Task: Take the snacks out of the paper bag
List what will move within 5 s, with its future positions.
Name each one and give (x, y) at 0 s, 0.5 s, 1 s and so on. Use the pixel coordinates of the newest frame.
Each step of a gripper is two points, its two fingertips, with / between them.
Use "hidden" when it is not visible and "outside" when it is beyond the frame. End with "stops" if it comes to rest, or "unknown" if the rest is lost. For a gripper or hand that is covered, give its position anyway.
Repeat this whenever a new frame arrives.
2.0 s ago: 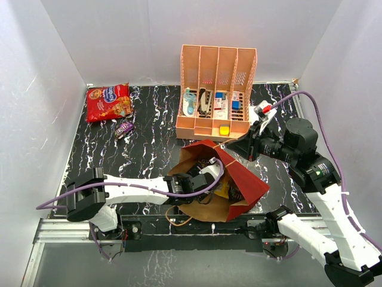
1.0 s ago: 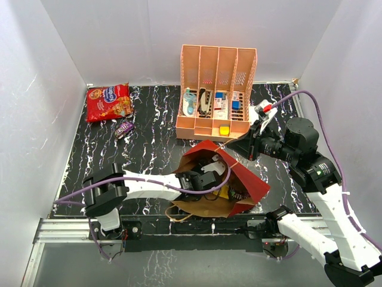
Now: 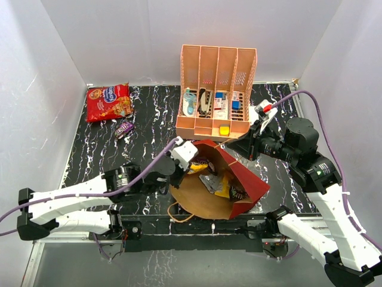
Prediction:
yellow candy packet: (198, 168) (182, 141) (175, 118) (153, 105) (142, 123) (137, 133) (131, 134) (129, 136) (129, 136) hidden hidden
left gripper: (191, 167)/(192, 170) (174, 144)/(175, 147) (168, 122)/(170, 125) (148, 108)/(151, 110) (138, 122)/(141, 125) (133, 129)/(133, 133) (128, 125)/(122, 136) (136, 116)/(134, 129) (157, 114)/(161, 126) (185, 134)/(185, 140) (197, 167)/(200, 183)
right gripper: (226, 144)/(227, 146) (226, 144)/(227, 146) (227, 144)/(228, 146) (228, 145)/(229, 147) (228, 145)/(229, 147) (227, 145)/(229, 147) (227, 145)/(229, 147) (227, 145)/(228, 147) (227, 145)/(228, 148) (225, 147)/(226, 150) (217, 158)/(218, 160)

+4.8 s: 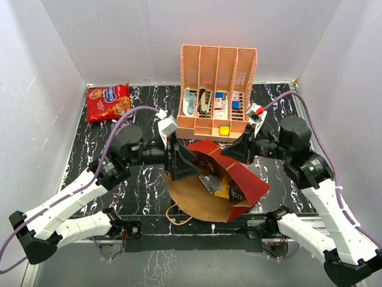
red paper bag: (217, 182) (217, 184) (217, 185) (217, 185) (217, 183) (219, 179) (218, 185) (219, 190) (219, 188) (217, 186) (217, 185)
silver foil packet: (209, 184) (208, 185) (208, 185) hidden hidden hidden hidden hidden (200, 181) (185, 157) (164, 123)
purple-brown candy packet: (238, 194) hidden hidden hidden hidden hidden (233, 200) (233, 201) (237, 199) stops
yellow snack pouch: (223, 187) (221, 190) (221, 190) (221, 191) (221, 191) hidden (223, 195) (222, 194) (222, 192) stops
left gripper: (196, 158)/(200, 173) (198, 183)/(201, 198) (200, 191)/(207, 204) (193, 177)/(208, 188) (192, 170)/(210, 180) (200, 165)/(215, 173) (203, 167)/(210, 171) (205, 175)/(208, 178) (196, 176)/(196, 179) (177, 153)/(178, 156) (159, 128)/(162, 130)
right gripper: (220, 151)/(221, 154) (213, 166)/(213, 168) (213, 163)/(213, 166) (214, 162)/(214, 164) (214, 160)/(215, 162) (215, 159)/(216, 162) (216, 159)/(217, 161) (217, 159)/(218, 161) (220, 156)/(221, 159) (223, 155)/(224, 157) (224, 154)/(225, 157)

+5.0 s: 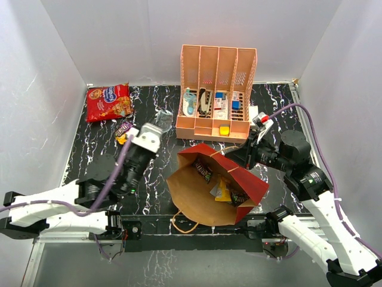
silver foil packet: (163, 120) hidden hidden (134, 154) stops
left gripper: (158, 127)/(161, 128) (133, 133)/(136, 134) (131, 146)/(135, 148) (129, 149)/(133, 150) (126, 133)/(122, 143) (142, 105)/(146, 122) (171, 121)/(173, 128) (191, 158)/(197, 170) (199, 180)/(211, 195) (194, 170)/(211, 179) (196, 164)/(211, 173)

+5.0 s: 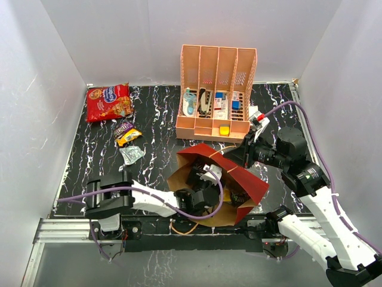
red paper bag: (217, 185) (215, 184) (216, 183) (216, 182) (216, 182) (215, 182) (215, 181) (215, 181) (215, 181) (215, 179) (228, 169)
purple-brown candy packet: (203, 170) (202, 167) hidden (202, 170) (200, 167) (183, 146) (142, 119) (127, 131) hidden (128, 171) (127, 170)
purple-brown candy packet: (239, 197) (238, 196) (238, 196) (238, 196) (239, 196) (239, 195) (240, 195) (240, 195) (241, 195) (242, 193) (245, 191)
yellow snack pouch: (223, 191) (222, 190) (222, 189) (222, 188) (222, 188) (222, 188) (222, 188) (222, 188) (223, 187) (223, 186) (229, 179)
left gripper: (196, 164)/(211, 172) (199, 166)/(205, 169) (199, 170)/(203, 173) (198, 175)/(199, 178) (196, 172)/(196, 175) (176, 155)/(176, 158) (143, 128)/(146, 130) (129, 140)/(132, 141) (131, 160)/(134, 162) (131, 168)/(137, 169) (156, 130)/(160, 151)
right gripper: (222, 155)/(223, 157) (223, 155)/(223, 158) (223, 155)/(223, 158) (223, 155)/(224, 158) (224, 155)/(225, 157) (226, 155)/(226, 157) (226, 155)/(227, 157) (226, 155)/(227, 158) (227, 155)/(227, 157) (230, 153)/(230, 155) (254, 131)/(254, 134)

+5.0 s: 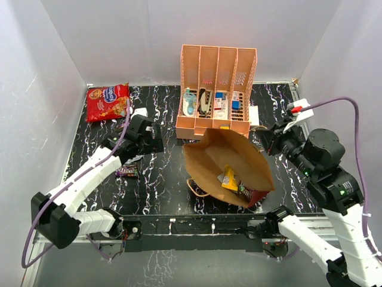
red paper bag: (229, 169) (226, 171) (221, 183) (222, 183) (224, 182) (226, 183) (227, 183) (230, 183) stops
left gripper: (158, 128)/(161, 149) (153, 130)/(158, 154) (175, 167)/(176, 171) (189, 188)/(191, 199) (199, 201)/(205, 217) (204, 192)/(214, 206) (211, 186)/(225, 203) (216, 181)/(233, 198) (229, 180)/(237, 192) (236, 184)/(242, 194) (238, 190)/(245, 196)
right gripper: (255, 130)/(256, 133) (217, 160)/(218, 162) (207, 177)/(208, 179) (209, 177)/(210, 180) (211, 178)/(212, 180) (214, 175)/(214, 177) (215, 171)/(216, 174) (216, 169)/(217, 171) (218, 167)/(219, 169) (219, 166)/(220, 168) (220, 157)/(221, 160)

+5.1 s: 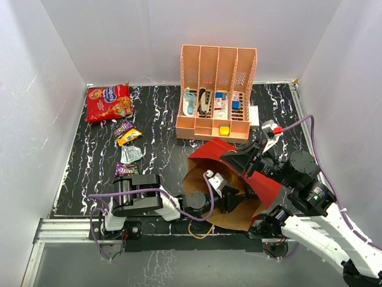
red paper bag: (231, 184) (233, 184) (236, 184) (238, 183) (238, 182) (238, 184) (234, 184) (235, 183) (233, 181) stops
purple-brown candy packet: (249, 191) hidden hidden hidden hidden (244, 188) (229, 189) (214, 180) (185, 147) (162, 132) hidden
left gripper: (238, 191)/(246, 197) (248, 187)/(251, 194) (249, 187)/(252, 194) (250, 188)/(252, 194) (250, 187)/(252, 191) (241, 184)/(242, 188) (225, 186)/(225, 189) (210, 180)/(210, 183) (184, 150)/(185, 152) (155, 131)/(158, 133) (145, 124)/(149, 126)
right gripper: (220, 156)/(221, 158) (220, 157)/(221, 159) (220, 156)/(220, 158) (220, 156)/(220, 158) (223, 158)/(223, 161) (231, 162)/(232, 164) (227, 159)/(228, 161) (231, 154)/(231, 156) (237, 152)/(238, 155) (240, 152)/(240, 154) (241, 152)/(241, 154)

